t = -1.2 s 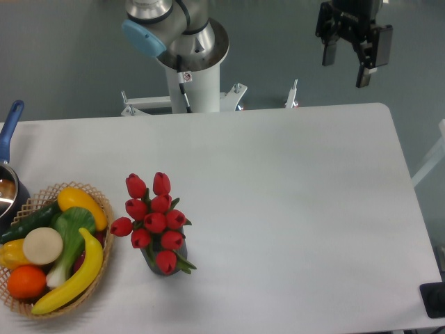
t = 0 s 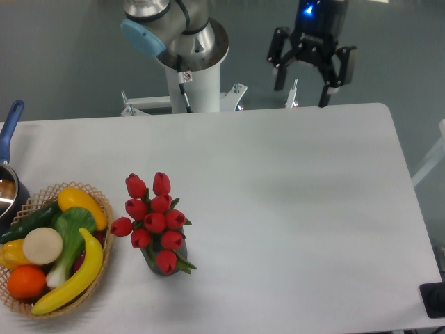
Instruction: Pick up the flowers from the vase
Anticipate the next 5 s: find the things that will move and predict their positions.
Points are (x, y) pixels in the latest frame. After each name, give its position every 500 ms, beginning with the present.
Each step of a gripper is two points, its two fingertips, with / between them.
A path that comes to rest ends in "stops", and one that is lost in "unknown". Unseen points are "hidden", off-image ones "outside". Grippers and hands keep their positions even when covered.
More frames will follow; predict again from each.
gripper: (321, 103)/(281, 88) (277, 134)/(236, 113) (242, 151)/(207, 126) (222, 182)/(190, 153) (221, 200)/(191, 169) (208, 221)/(179, 188) (201, 233)/(173, 199) (189, 240)/(161, 206) (180, 242)/(152, 208) (176, 244)/(148, 209) (174, 244)/(147, 210)

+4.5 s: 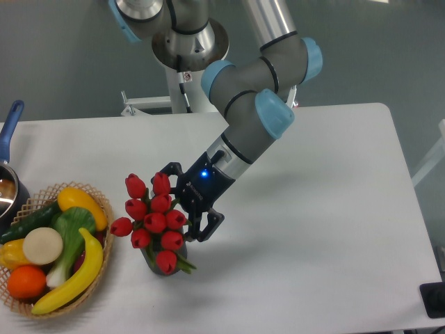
red tulip bouquet: (156, 225) (156, 225) (156, 225) (153, 225) (151, 225) (152, 221) (158, 209) (167, 196) (174, 187) (187, 178) (206, 167)
gripper: (176, 244)/(148, 209) (174, 244)/(147, 210) (170, 248)/(144, 212) (159, 242)/(143, 220) (159, 240)/(146, 222) (156, 237)/(144, 221) (161, 229)/(148, 213) (165, 217)/(151, 200) (166, 211)/(150, 194) (175, 207)/(157, 189) (191, 200)/(171, 181)

